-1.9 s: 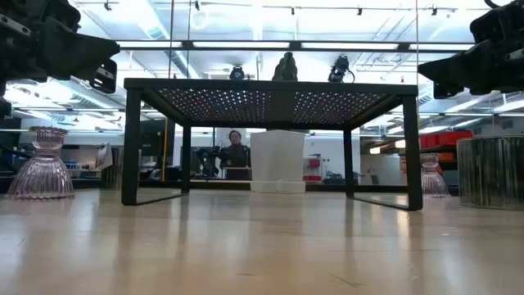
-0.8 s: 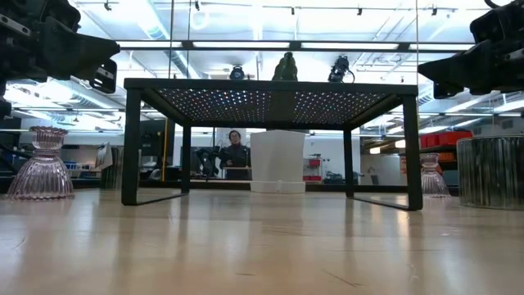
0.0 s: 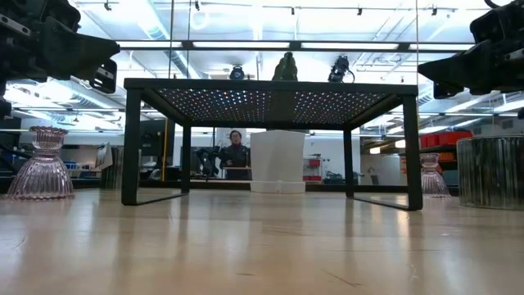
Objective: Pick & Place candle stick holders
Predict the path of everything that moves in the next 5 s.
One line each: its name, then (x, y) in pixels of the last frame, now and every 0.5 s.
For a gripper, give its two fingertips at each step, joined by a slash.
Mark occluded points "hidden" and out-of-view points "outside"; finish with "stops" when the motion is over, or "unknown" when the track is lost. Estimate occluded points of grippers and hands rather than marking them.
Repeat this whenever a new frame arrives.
robot's right gripper: (418, 70)/(417, 70) (418, 70)/(417, 70) (418, 70)/(417, 70) (418, 70)/(417, 70) (418, 68)/(417, 69) (418, 69)/(417, 69) (418, 68)/(417, 69) (411, 63)/(410, 63) (411, 47)/(411, 47) (422, 6)/(421, 6) outside

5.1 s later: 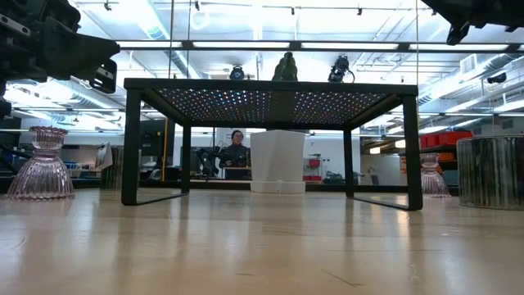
robot's right gripper: outside outside outside outside (418, 3)/(418, 4) (402, 4)/(402, 5) outside (399, 7)/(399, 7) (405, 30)/(405, 31) (421, 65)/(427, 71) (429, 78)/(442, 85)

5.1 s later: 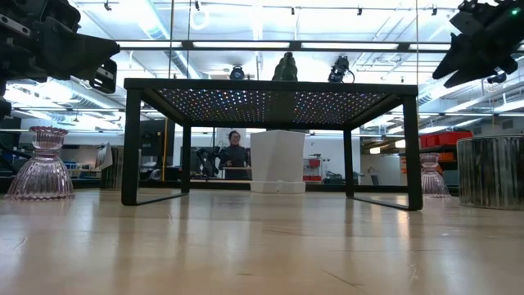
robot's right gripper: (431, 79)/(444, 87) (422, 77)/(434, 83) (419, 80)/(432, 84) (415, 89)/(428, 96) (414, 121)/(432, 125) (411, 143)/(439, 145) (415, 165)/(443, 161) (413, 170)/(441, 166) (417, 170)/(437, 167) stops

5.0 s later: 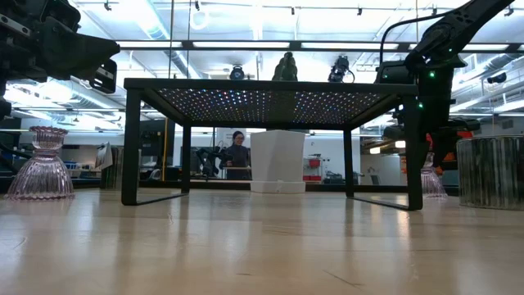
pink ribbed glass candlestick holder: (427, 175) (424, 168) (420, 160) (393, 130) (367, 100) (340, 70) (316, 55) (303, 46) (290, 48) (280, 58) (279, 74)
robot's right gripper: (419, 169)/(433, 167) (416, 161)/(430, 160) (410, 150)/(421, 149) (381, 106)/(390, 108) (360, 74)/(367, 79) (340, 61)/(346, 67) (316, 40)/(318, 49) (308, 36)/(309, 45) (287, 31)/(288, 39) (282, 42)/(282, 50) (280, 67)/(280, 73)

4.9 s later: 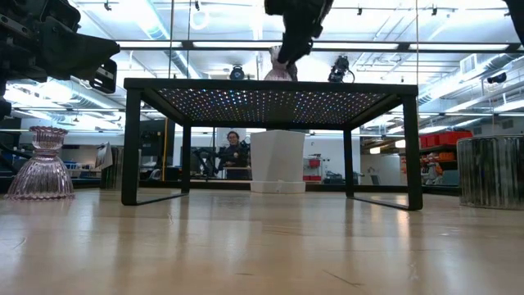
pink ribbed glass candlestick holder: (279, 73) (278, 79) (275, 82) stops
robot's right gripper: (279, 62)/(279, 69) (277, 73)/(278, 79) (273, 76)/(274, 82) (274, 79)/(274, 85) (275, 81)/(275, 86) (272, 80)/(273, 85) (272, 80)/(273, 85) (272, 80)/(273, 85) (271, 79)/(273, 86) (272, 78)/(274, 86) (282, 67)/(283, 76)

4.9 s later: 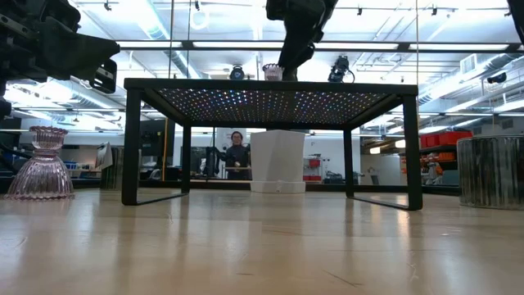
robot's right gripper: (279, 67)/(281, 76) (288, 60)/(288, 70) (297, 51)/(297, 63) (321, 62)/(320, 74) (364, 66)/(361, 78) (412, 72)/(397, 87) (440, 63)/(416, 83) (502, 77)/(459, 99) outside/(471, 94) (522, 77)/(475, 96) outside/(479, 98)

